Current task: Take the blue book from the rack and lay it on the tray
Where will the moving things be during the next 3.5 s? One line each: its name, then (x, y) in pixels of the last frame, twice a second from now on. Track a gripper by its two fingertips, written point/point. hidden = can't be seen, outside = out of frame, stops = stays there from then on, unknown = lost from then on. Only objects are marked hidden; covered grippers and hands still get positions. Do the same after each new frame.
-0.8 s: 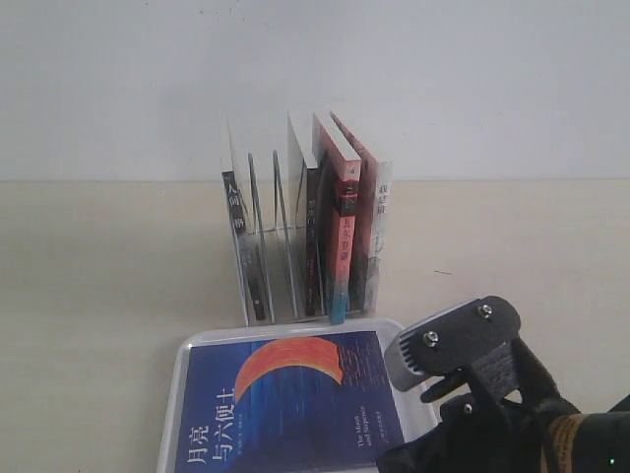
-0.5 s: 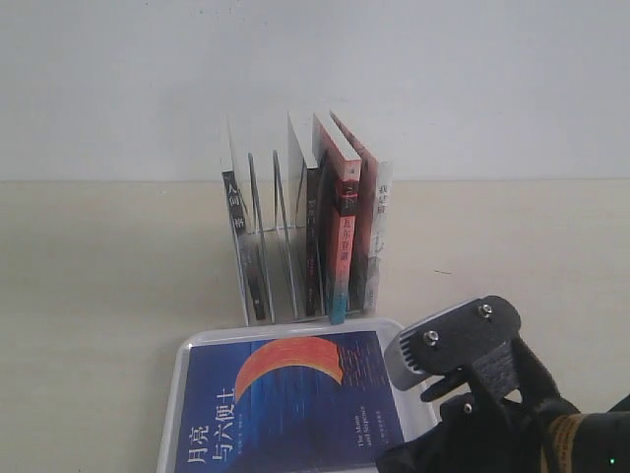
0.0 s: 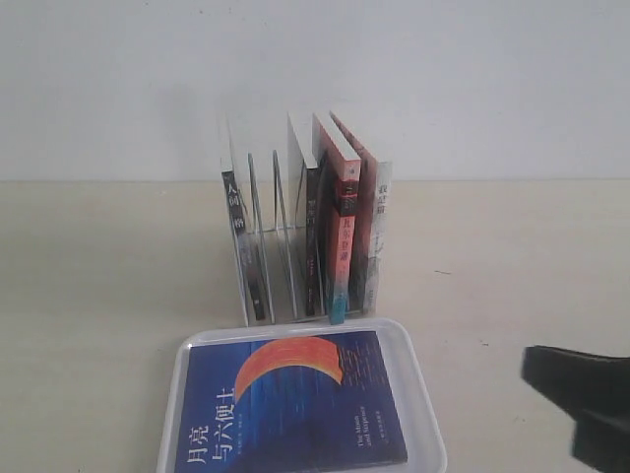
robot's right gripper: (523, 366)/(523, 366) outside outside outside outside stops

